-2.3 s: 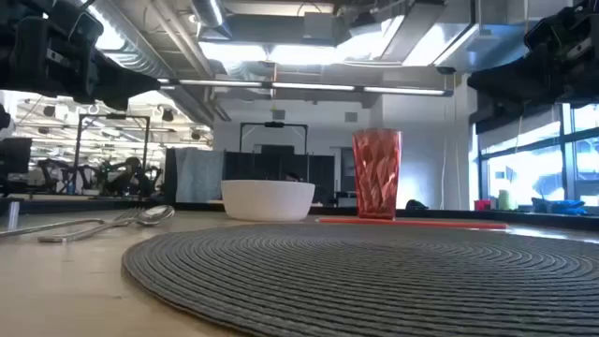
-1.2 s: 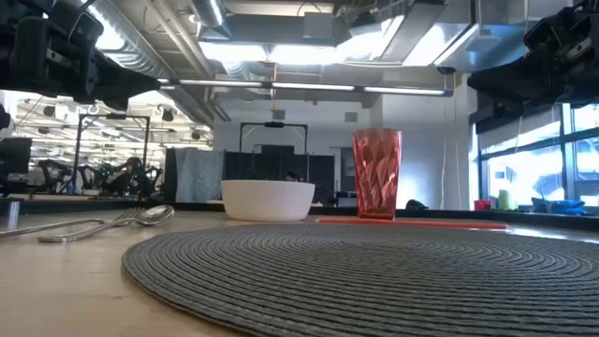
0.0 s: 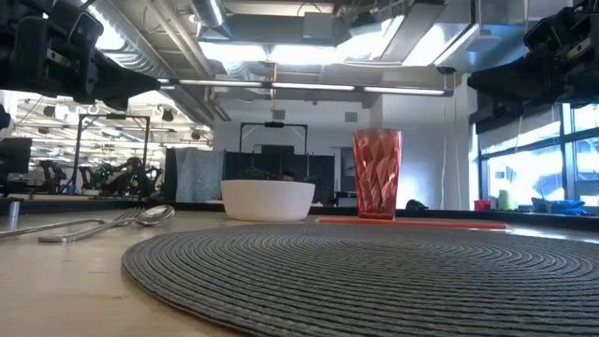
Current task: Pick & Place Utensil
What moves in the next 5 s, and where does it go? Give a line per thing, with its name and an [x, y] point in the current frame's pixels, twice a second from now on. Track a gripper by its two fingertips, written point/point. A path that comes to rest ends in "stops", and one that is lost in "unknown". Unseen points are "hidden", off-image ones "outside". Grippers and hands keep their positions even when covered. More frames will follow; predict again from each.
white bowl: [268, 200] [268, 200] [268, 200] [268, 200] [268, 200] [268, 200] [268, 200] [268, 200] [268, 200] [291, 160] [353, 153]
robot's left gripper: [158, 85]/[158, 85] [158, 85]/[158, 85] [159, 72]/[159, 72] [162, 36]/[162, 35] [198, 87]/[198, 87] [261, 135]/[261, 135] [276, 167]/[273, 166] [266, 196]/[263, 199] [271, 201]/[270, 201] [291, 159]/[291, 159] [371, 137]/[371, 137]

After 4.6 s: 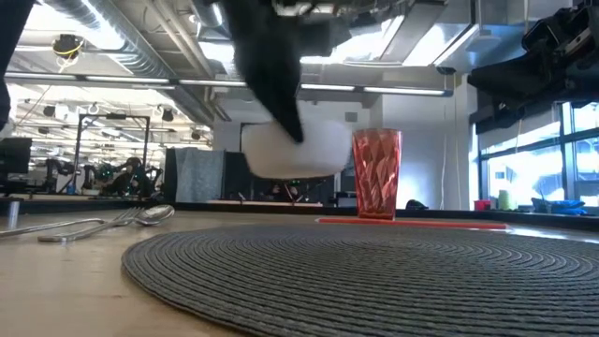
white bowl: [297, 150] [368, 154] [399, 173] [407, 194] [410, 201] stops
robot's left gripper: [306, 141]/[306, 141] [393, 137]/[393, 137] [406, 170]/[406, 170] [405, 165]/[405, 164] [412, 70]/[406, 57] outside outside [195, 34]/[195, 34] [190, 78]/[190, 78] [191, 93]/[191, 93] [190, 89]/[190, 89]
robot's right gripper: [478, 76]/[475, 80] [478, 79]/[475, 83] [478, 79]/[475, 82] [478, 78]/[475, 82] [479, 78]/[476, 82] [483, 75]/[479, 79] [488, 72]/[484, 77] [488, 75]/[483, 79] [488, 75]/[483, 79] [488, 77]/[483, 80] [476, 88]/[476, 89]

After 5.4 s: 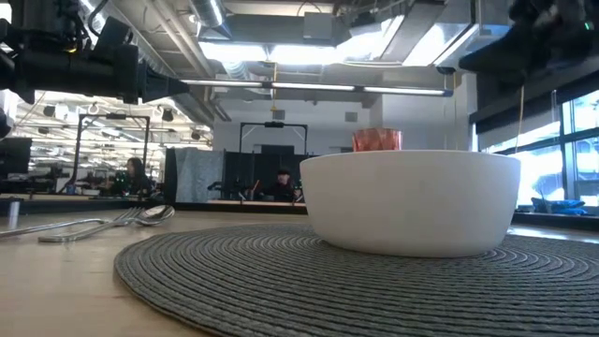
red translucent cup: [377, 173] [377, 173] [377, 173] [377, 173] [377, 173] [377, 173] [377, 173] [377, 173] [378, 174] [391, 159] [442, 85]
robot's right gripper: [462, 65]/[462, 66] [456, 79]/[455, 81] [474, 149]/[471, 150] [470, 199]/[465, 198] [468, 218]/[462, 216] [436, 153]/[434, 153] [399, 90]/[397, 91] [390, 125]/[384, 124] [389, 143]/[385, 142] [393, 131]/[392, 131] [444, 23]/[444, 24]

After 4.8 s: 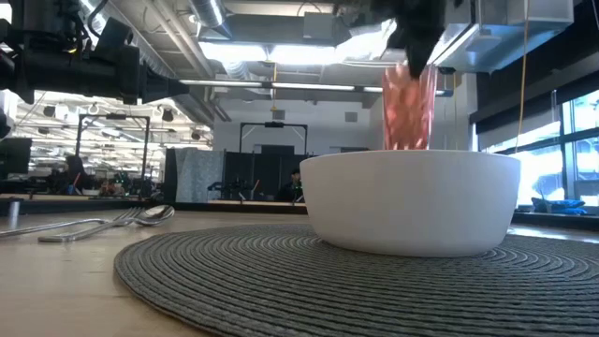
red translucent cup: [408, 113] [493, 43] [566, 115] [548, 139] [541, 147] stops
robot's right gripper: [416, 76]/[416, 76] outside outside [595, 77]/[592, 78] outside/[581, 79] outside/[572, 10] outside [391, 82]/[390, 84] [370, 149]/[368, 154] [315, 184]/[319, 190] [324, 212]/[329, 214]

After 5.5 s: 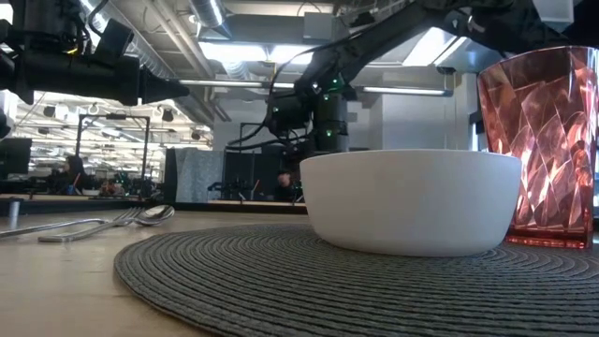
red straw: hidden hidden [354, 189] [361, 97] [405, 10] [459, 14] [476, 18] [513, 14] [529, 19] [523, 42] [519, 69]
robot's right gripper: [325, 224]/[329, 223] [326, 233]/[326, 232] [291, 160]/[291, 160] [304, 50]/[304, 50] outside outside outside outside outside outside outside

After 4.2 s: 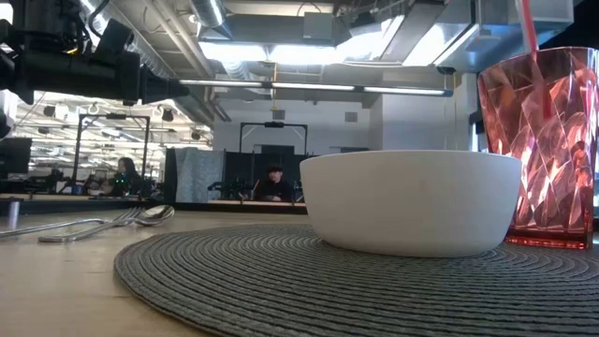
red straw: [529, 22] [519, 55] [527, 71] [538, 81] [537, 92] [528, 98] [515, 102] [503, 107] stops

